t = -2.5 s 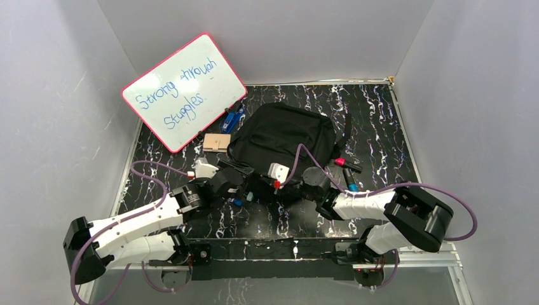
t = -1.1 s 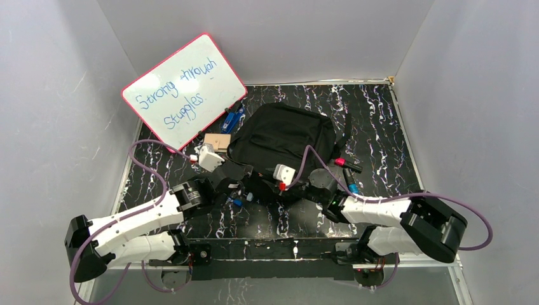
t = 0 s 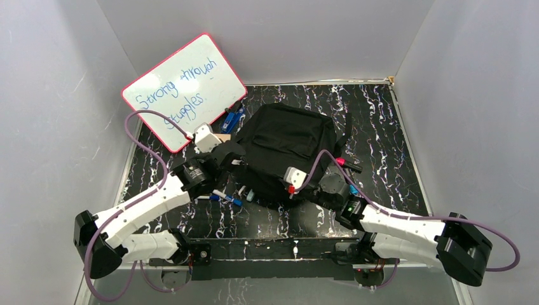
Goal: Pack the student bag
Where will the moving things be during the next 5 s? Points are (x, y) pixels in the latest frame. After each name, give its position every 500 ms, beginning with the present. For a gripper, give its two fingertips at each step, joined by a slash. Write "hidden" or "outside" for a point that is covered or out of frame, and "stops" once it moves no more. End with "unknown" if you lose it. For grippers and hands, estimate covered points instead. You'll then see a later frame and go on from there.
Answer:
left gripper: (247, 160)/(245, 164) (233, 152)/(231, 155) (232, 153)/(229, 155) (231, 154)/(228, 156) (231, 156)/(229, 158) (231, 157)/(229, 160) (232, 158)/(229, 161) (234, 157)/(232, 160) (236, 154)/(233, 157) (239, 149)/(236, 152) (240, 138)/(236, 144)
right gripper: (287, 194)/(288, 190) (290, 193)/(290, 188) (292, 195)/(295, 189) (283, 191)/(277, 180) (267, 187)/(257, 170) (252, 187)/(243, 171) (245, 187)/(237, 175) (248, 187)/(244, 181) (253, 189)/(249, 184) stops

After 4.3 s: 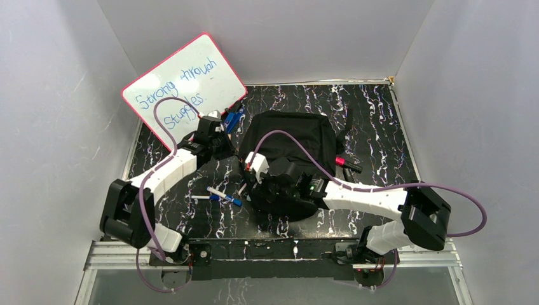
black backpack: (288, 163) (288, 163) (288, 163) (286, 156) (290, 143) (288, 138) stops
left gripper: (237, 152)/(234, 154) (242, 146)/(239, 148) (238, 127)/(233, 137) (224, 144)/(216, 154) (224, 151)/(216, 162) (226, 156)/(218, 165) (234, 147)/(227, 156) (242, 138)/(235, 147) (258, 136)/(253, 144) (267, 153)/(262, 162) (265, 165)/(260, 172)
right gripper: (254, 190)/(251, 186) (254, 190)/(251, 186) (255, 190)/(252, 186) (261, 164)/(257, 160) (264, 127)/(262, 123) (260, 124)/(252, 117) (276, 127)/(271, 120) (293, 130)/(290, 122) (304, 133)/(302, 125) stops

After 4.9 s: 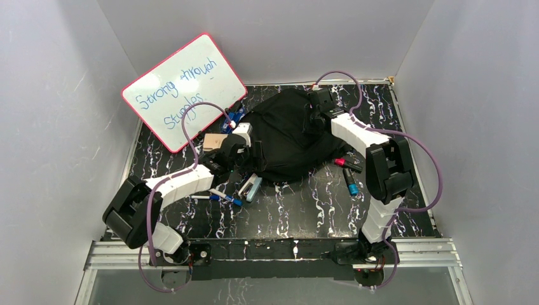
left gripper: (264, 164)/(259, 172) (267, 166)/(263, 174) (267, 168)/(264, 176) (267, 169)/(264, 177) (266, 155)/(261, 164) (264, 141)/(259, 151) (263, 126)/(257, 139) (281, 116)/(273, 125) (288, 115)/(279, 123) stops
right gripper: (307, 133)/(304, 127) (303, 130)/(301, 125) (295, 126)/(292, 121) (284, 121)/(278, 116) (289, 120)/(282, 114) (295, 120)/(287, 112) (300, 120)/(291, 110) (311, 143)/(305, 135) (314, 154)/(307, 147) stops

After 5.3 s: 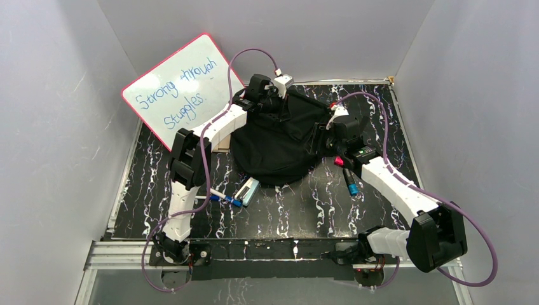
left gripper: (288, 117)/(284, 120) (286, 115)/(282, 119) (284, 114)/(280, 117) (281, 115)/(277, 118) (272, 109)/(266, 113) (262, 104)/(255, 108) (254, 107)/(246, 112) (248, 127)/(242, 131) (242, 146)/(238, 149) (243, 137)/(240, 141) (241, 125)/(236, 129)
right gripper: (314, 154)/(307, 147) (306, 145)/(299, 137) (297, 141)/(289, 131) (302, 137)/(298, 133) stops

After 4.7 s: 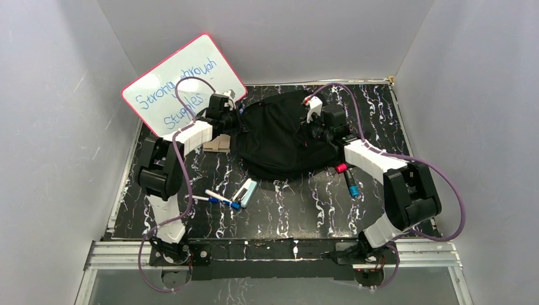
left gripper: (245, 129)/(242, 132) (237, 121)/(232, 126) (240, 125)/(232, 130) (249, 136)/(241, 140) (252, 139)/(244, 143) stops
right gripper: (303, 139)/(300, 135) (303, 141)/(295, 134) (299, 135)/(291, 127) (294, 125)/(288, 115) (280, 129)/(273, 119) (274, 126)/(267, 117) (276, 125)/(271, 118) (279, 119)/(274, 114) (275, 120)/(267, 113) (273, 125)/(264, 117) (272, 126)/(264, 119)

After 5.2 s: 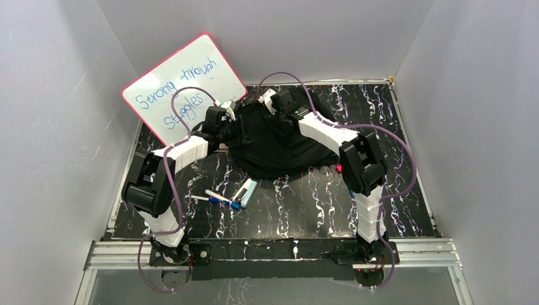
left gripper: (252, 140)/(244, 144) (252, 140)/(244, 144) (259, 129)/(249, 135) (271, 117)/(258, 124) (279, 123)/(269, 128) (280, 123)/(270, 127) (281, 122)/(271, 126) (283, 120)/(272, 124) (286, 119)/(273, 124) (288, 120)/(274, 126) (280, 121)/(267, 128)
right gripper: (274, 126)/(266, 118) (276, 125)/(271, 119) (280, 121)/(275, 115) (285, 116)/(280, 111) (287, 115)/(282, 110) (288, 115)/(283, 110) (292, 118)/(286, 110) (300, 129)/(293, 118) (308, 140)/(302, 129) (312, 143)/(306, 132) (319, 148)/(314, 139)

